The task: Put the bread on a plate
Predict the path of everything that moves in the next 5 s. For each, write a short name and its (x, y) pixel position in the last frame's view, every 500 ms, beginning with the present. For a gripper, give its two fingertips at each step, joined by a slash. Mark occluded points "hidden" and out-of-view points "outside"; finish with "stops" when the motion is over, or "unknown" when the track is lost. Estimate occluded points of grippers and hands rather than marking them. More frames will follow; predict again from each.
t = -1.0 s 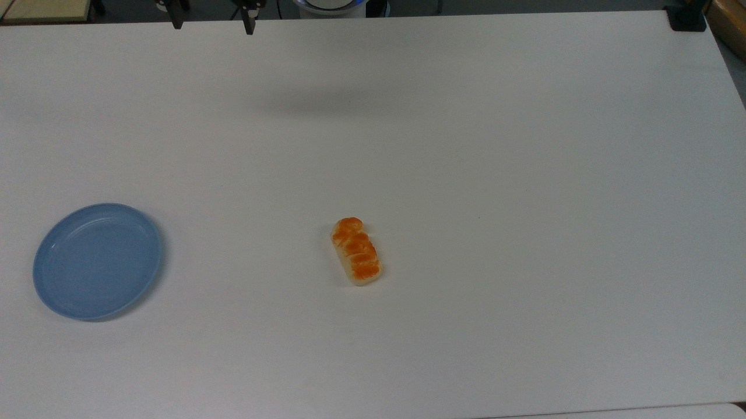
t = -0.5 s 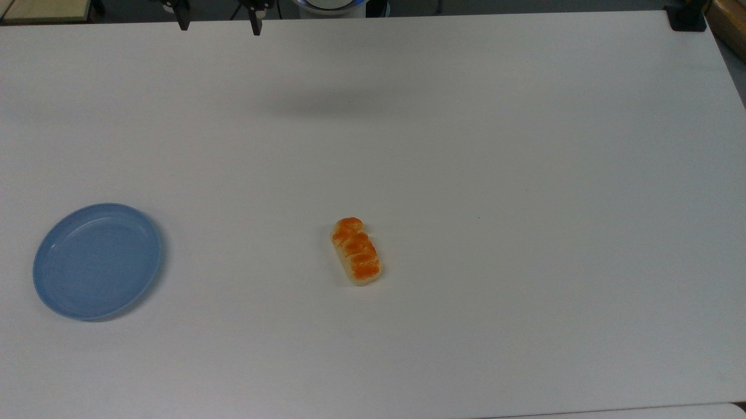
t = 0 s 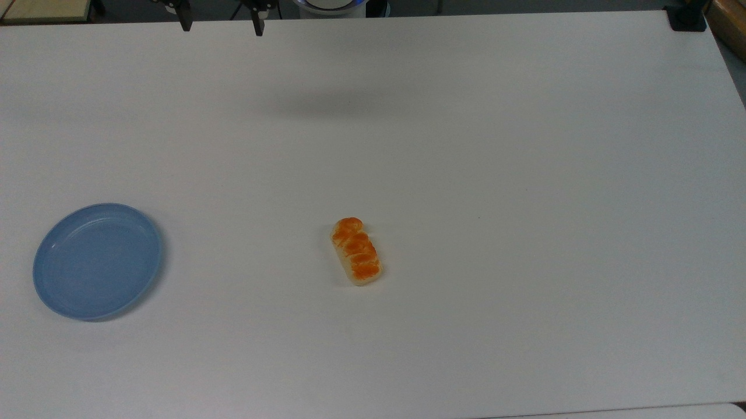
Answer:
golden bread roll: (357, 251) (357, 251) (357, 251) (357, 251) (357, 251) (357, 251) (357, 251) (361, 251) (337, 255) (220, 248) (135, 259)
black two-finger gripper: (186, 30)/(259, 35) (203, 31)/(276, 35) (218, 50)/(290, 52) (235, 81)/(304, 81) (281, 153)/(346, 145) (325, 215)/(384, 203) (336, 246)/(390, 235) (346, 247)/(374, 243) (327, 248)/(342, 248) (212, 235)/(227, 239) (127, 243)/(144, 250)

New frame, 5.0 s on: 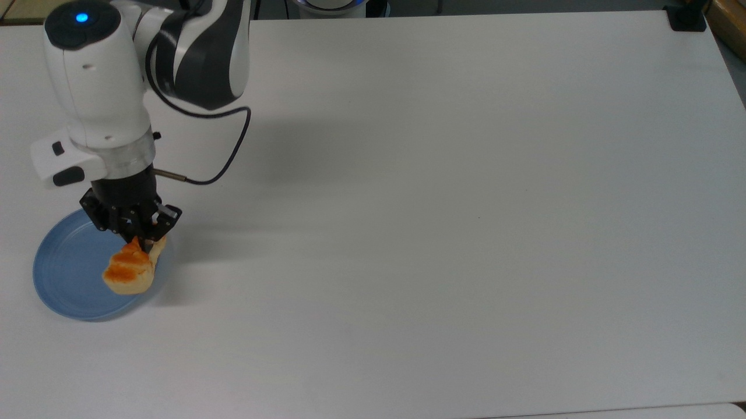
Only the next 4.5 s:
golden bread roll: (138, 260) (106, 256) (99, 251) (94, 246) stops
black two-finger gripper: (129, 243)/(147, 250) (99, 242)/(115, 250) (93, 238)/(110, 246) (76, 230)/(120, 247) (63, 181)/(115, 203) (68, 83)/(119, 109) outside (166, 0)/(241, 7) (159, 19)/(235, 27) (154, 29)/(230, 38)

